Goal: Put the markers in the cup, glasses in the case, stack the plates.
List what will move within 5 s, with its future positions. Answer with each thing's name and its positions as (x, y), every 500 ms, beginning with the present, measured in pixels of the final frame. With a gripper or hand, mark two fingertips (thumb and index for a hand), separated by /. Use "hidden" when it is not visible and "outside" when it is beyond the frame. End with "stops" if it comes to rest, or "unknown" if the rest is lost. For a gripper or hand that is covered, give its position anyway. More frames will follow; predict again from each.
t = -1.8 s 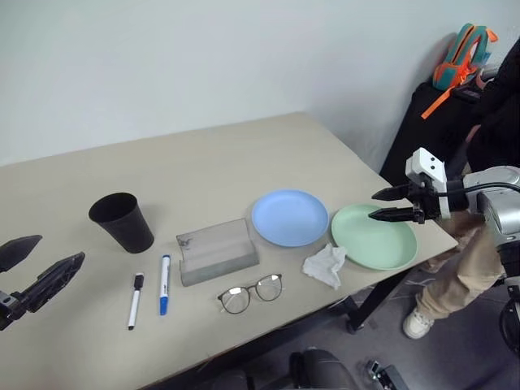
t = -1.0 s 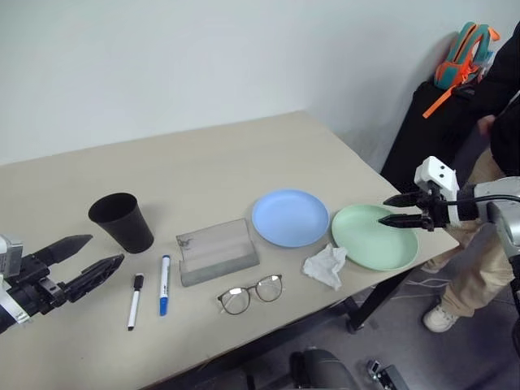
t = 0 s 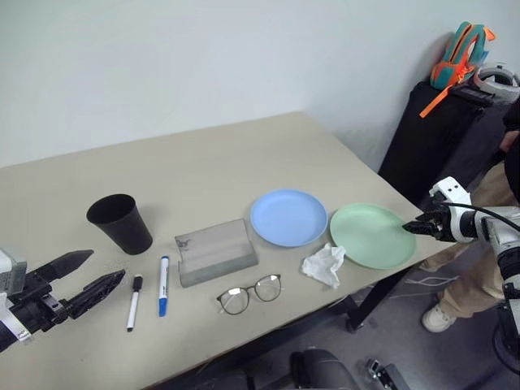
green plate: (373, 236) (371, 236) (368, 207) (337, 188) (305, 199) (287, 209) (285, 214) (286, 215) (288, 215) (287, 215) (283, 214)
crumpled white tissue: (323, 264) (327, 272) (328, 274) (327, 274) (327, 275) (327, 275) (327, 275) (328, 275) (329, 275) (329, 274) (322, 268)
left gripper: (94, 251)/(125, 271) (93, 255)/(125, 275) (93, 257)/(126, 276) (93, 257)/(127, 276) (91, 259)/(125, 277) stops
right gripper: (414, 219)/(402, 227) (405, 219)/(398, 221) (402, 190)/(397, 190) (372, 172)/(368, 171) (337, 183)/(334, 182) (319, 193)/(315, 191) (313, 197)/(309, 196) (319, 208)/(318, 223) (327, 237)/(332, 262) (329, 258)/(338, 285) (328, 262)/(333, 276)
human hand: (507, 147)/(502, 150) (515, 151)/(511, 155) (512, 151)/(508, 156) (505, 153)/(501, 158) (503, 153)/(497, 157) (498, 156)/(493, 159) (493, 154)/(488, 159) (486, 144)/(482, 151) (484, 139)/(480, 145) (483, 143)/(478, 148) (471, 151)/(465, 155)

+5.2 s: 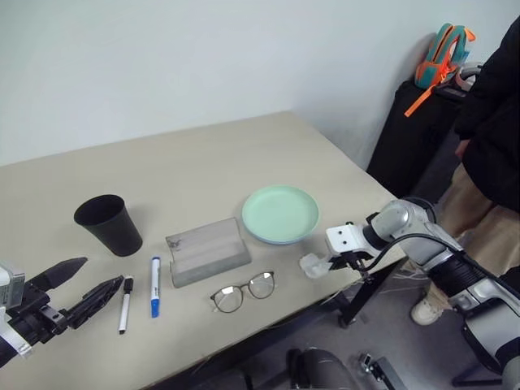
crumpled white tissue: (318, 265) (279, 184) (280, 210) (284, 225) (281, 224) (280, 224) (282, 224) (284, 224) stops
thin-framed glasses: (244, 292) (237, 298) (237, 298) (242, 297) (239, 297) (239, 297) (240, 298) (240, 298) (210, 246) (215, 245) (212, 263)
black-capped marker: (126, 305) (118, 311) (118, 311) (125, 305) (121, 307) (121, 308) hidden (123, 307) (126, 305) stops
left gripper: (88, 258)/(123, 277) (97, 255)/(131, 274) (112, 261)/(143, 281) (159, 256)/(182, 284) (208, 256)/(221, 286) (232, 265)/(238, 293) (245, 287)/(246, 292) (246, 288)/(247, 292) (215, 238)/(216, 243) (220, 239)/(221, 244) (217, 264)/(218, 269)
right gripper: (327, 262)/(329, 268) (292, 187)/(289, 195) (284, 204)/(283, 214) (284, 197)/(291, 221) (285, 220)/(298, 245) (284, 225)/(298, 250) (280, 226)/(294, 250) stops
human hand: (463, 154)/(457, 157) (467, 155)/(461, 158) (469, 147)/(464, 151) (477, 150)/(473, 155) (470, 148)/(466, 152) (473, 149)/(469, 154) (480, 150)/(476, 155) outside outside (472, 146)/(468, 150) (469, 151)/(464, 155)

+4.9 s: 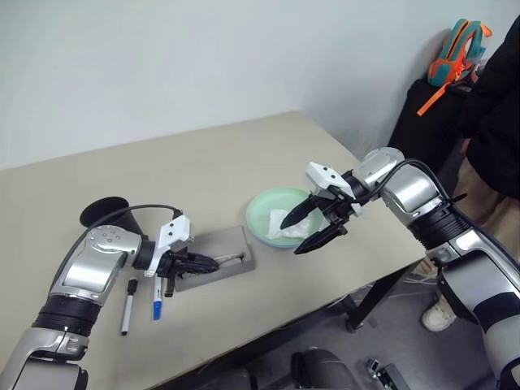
gray glasses case: (212, 258) (213, 263) (213, 263) (214, 263) (214, 267) (215, 277) (215, 280) (215, 280) (212, 282) (210, 284) (206, 284)
left gripper: (218, 264)/(219, 269) (216, 264)/(216, 269) (220, 232)/(223, 243) (216, 223)/(218, 231) (212, 239)/(214, 243) (217, 265)/(218, 269) (190, 259)/(200, 278) (162, 261)/(179, 287) (146, 276)/(162, 291) (130, 292)/(146, 296) (134, 283)/(144, 286)
right gripper: (280, 228)/(294, 253) (279, 229)/(292, 253) (276, 229)/(290, 254) (274, 229)/(289, 254) (274, 229)/(288, 255) (273, 230)/(287, 255) (275, 230)/(289, 255) (276, 231)/(290, 257) (274, 234)/(289, 259) stops
human hand: (467, 150)/(462, 154) (474, 153)/(470, 158) (482, 156)/(477, 161) (490, 161)/(486, 166) (493, 164)/(488, 168) (487, 161)/(481, 165) (475, 153)/(470, 158) (466, 149)/(461, 154) (467, 154)/(462, 158) (469, 158)/(464, 162) (464, 156)/(460, 160)

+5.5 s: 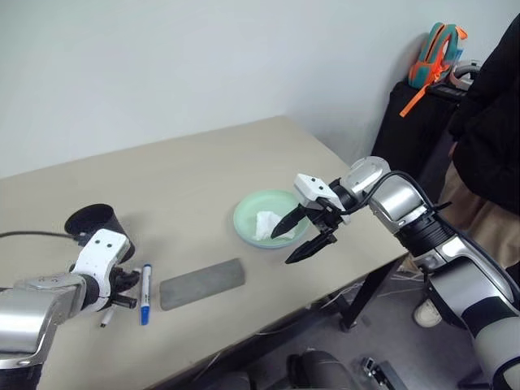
black-capped marker: (120, 298) (108, 206) (78, 178) (81, 186) hidden hidden hidden (109, 236) stops
left gripper: (135, 275)/(139, 278) (116, 181)/(120, 184) (75, 151)/(82, 154) (76, 159)/(84, 160) (75, 164)/(96, 168) (71, 168)/(109, 174) (125, 199)/(161, 214) (136, 238)/(171, 246) (135, 264)/(163, 269) (145, 274)/(162, 277) (150, 275)/(159, 279)
right gripper: (271, 237)/(285, 262) (269, 236)/(284, 261) (269, 236)/(284, 260) (261, 219)/(274, 245) (259, 207)/(269, 233) (258, 197)/(267, 223) stops

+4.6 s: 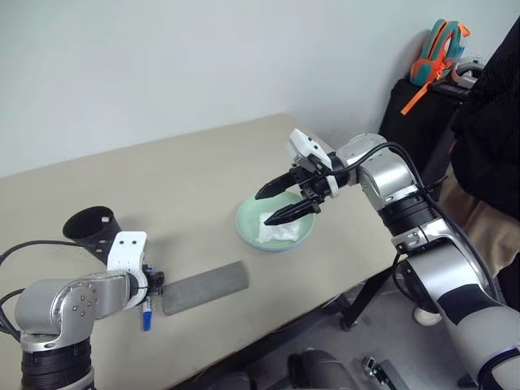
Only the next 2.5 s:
blue-capped marker: (148, 299) (146, 301) (123, 209) (94, 155) (91, 181) (108, 227)
left gripper: (148, 275)/(162, 278) (151, 275)/(158, 279) (117, 184)/(128, 185) (79, 129)/(94, 129) (70, 154)/(87, 154) (62, 170)/(91, 169)
human hand: outside outside outside (460, 148)/(455, 152) (458, 142)/(452, 145) (465, 130)/(456, 137)

